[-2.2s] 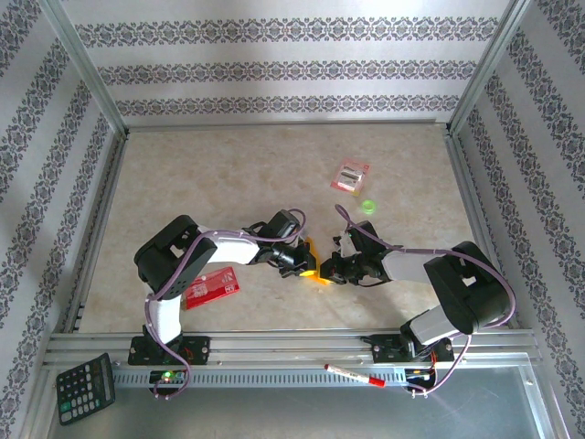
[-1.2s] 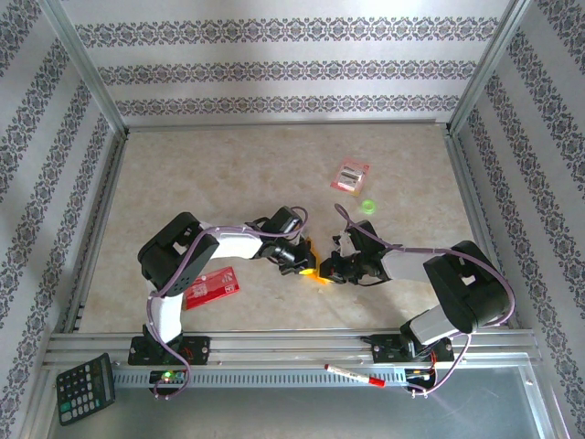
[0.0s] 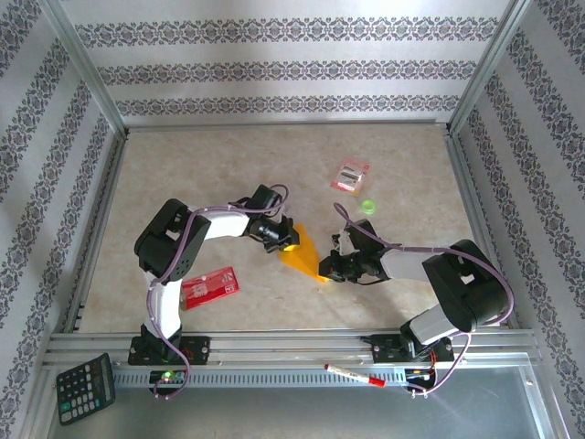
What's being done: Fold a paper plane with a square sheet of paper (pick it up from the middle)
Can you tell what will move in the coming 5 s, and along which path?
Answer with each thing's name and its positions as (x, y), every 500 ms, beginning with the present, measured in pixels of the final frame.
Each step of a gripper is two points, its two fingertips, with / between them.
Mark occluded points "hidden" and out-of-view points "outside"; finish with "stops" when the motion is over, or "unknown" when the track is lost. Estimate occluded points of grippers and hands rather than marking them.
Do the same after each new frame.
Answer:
orange folded paper: (299, 251) (299, 251) (299, 251) (301, 252) (301, 252) (310, 247) (323, 239) (356, 226) (328, 249) (318, 255) (309, 255)
robot's left gripper: (299, 246)/(299, 246) (290, 235)/(290, 235) (283, 224)/(283, 224) (268, 216)/(271, 213) (272, 239)/(278, 235) (273, 239)/(278, 235) (272, 239)/(278, 235) (258, 228)/(264, 223) (239, 222)/(245, 216) (248, 234)/(255, 228) (272, 251)/(275, 248)
robot's right gripper: (319, 275)/(319, 275) (319, 275)/(319, 275) (319, 274)/(319, 274) (320, 275)/(322, 276) (315, 246)/(324, 247) (309, 244)/(314, 245) (322, 233)/(322, 233) (357, 212)/(357, 212) (311, 253)/(313, 252) (311, 245)/(316, 245) (305, 258)/(305, 258)

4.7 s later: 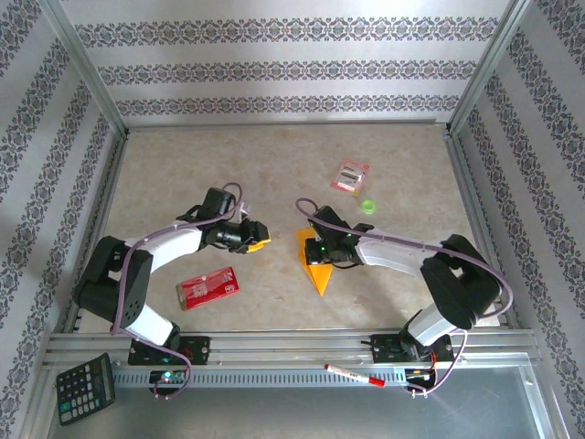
orange folded paper: (315, 255) (304, 254) (304, 252) (304, 245) (307, 244) (309, 247) stops
robot's left gripper: (263, 244)/(270, 239) (279, 245)/(282, 243) (293, 249)/(294, 248) (301, 241)/(301, 241) (308, 232)/(308, 232) (307, 241)/(310, 240) (305, 252)/(305, 251) (300, 263)/(300, 263) stops
robot's right gripper: (310, 255)/(311, 255) (298, 257)/(298, 257) (315, 233)/(319, 235) (329, 243)/(337, 246) (327, 246)/(334, 250) (329, 248)/(337, 253) (325, 252)/(334, 257) (324, 253)/(334, 259) (324, 254)/(331, 259) (319, 253)/(324, 256) (319, 252)/(321, 252)

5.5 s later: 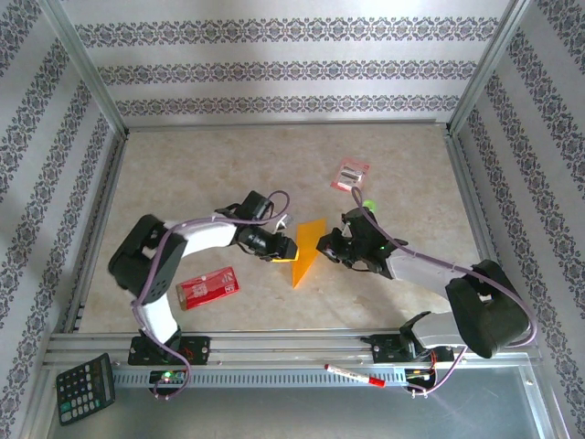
orange folded paper: (307, 247) (306, 249) (305, 250) (304, 252) (304, 254) (303, 255) (304, 256) (304, 257) (301, 255) (299, 254) (296, 254)
robot's left gripper: (291, 260)/(297, 259) (288, 266)/(302, 276) (292, 260)/(302, 269) (293, 260)/(297, 264) (294, 263)/(295, 264) (294, 269)/(294, 269) (299, 269)/(299, 269) (297, 273)/(298, 273) (297, 269)/(297, 269) stops
robot's right gripper: (317, 248)/(317, 248) (312, 252)/(312, 252) (310, 250)/(310, 250) (310, 251)/(310, 251) (309, 250)/(309, 250) (316, 245)/(319, 250) (332, 238)/(339, 243) (331, 241)/(338, 246) (327, 245)/(334, 249) (321, 246)/(328, 250) (318, 246)/(325, 249)

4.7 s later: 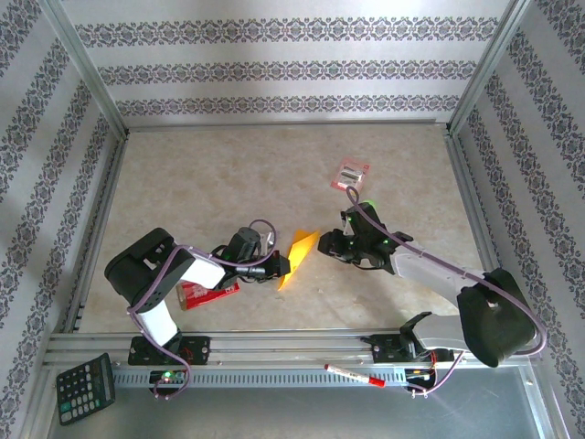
robot's left gripper: (293, 269)/(293, 269) (293, 268)/(293, 268) (289, 270)/(290, 270) (288, 270)/(288, 270) (288, 271)/(288, 270) (288, 270)/(288, 270) (288, 270)/(288, 270) (288, 270)/(288, 270) (283, 272)/(286, 269) (284, 261)/(285, 260) (290, 269)/(290, 269)
robot's right gripper: (320, 247)/(327, 250) (316, 247)/(323, 250) (305, 246)/(311, 248) (294, 246)/(295, 246) stops

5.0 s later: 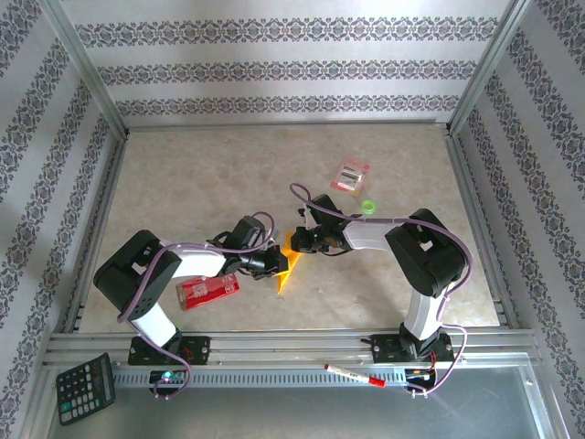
robot's left gripper: (290, 269)/(290, 269) (288, 273)/(288, 273) (293, 278)/(293, 278) (290, 281)/(290, 281) (289, 283)/(289, 283) (287, 284)/(287, 284) (283, 288)/(283, 288) (277, 296)/(277, 296) (287, 284)/(287, 283) (282, 280)/(282, 280) (281, 282)/(281, 282)

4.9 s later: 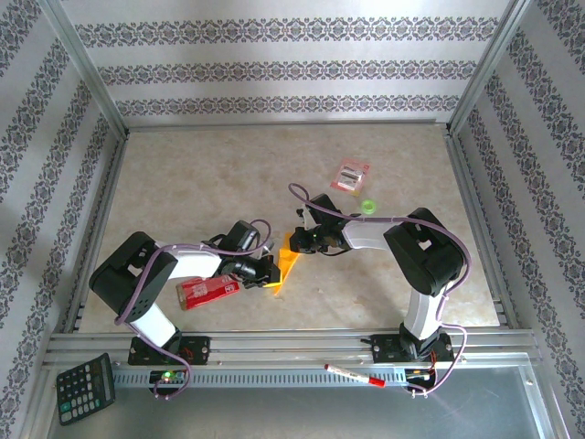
robot's left gripper: (281, 282)/(281, 282) (280, 283)/(280, 283) (280, 283)/(280, 283) (280, 284)/(280, 284) (280, 284)/(280, 284) (280, 284)/(280, 284) (280, 282)/(280, 282) (280, 281)/(280, 281) (281, 279)/(281, 279) (280, 280)/(282, 280) (295, 261)/(295, 261)
robot's right gripper: (292, 247)/(292, 247) (293, 242)/(296, 242) (288, 264)/(288, 264) (286, 268)/(286, 268) (293, 260)/(293, 260) (302, 250)/(302, 250) (308, 241)/(308, 241) (324, 224)/(324, 224) (301, 241)/(301, 241) stops

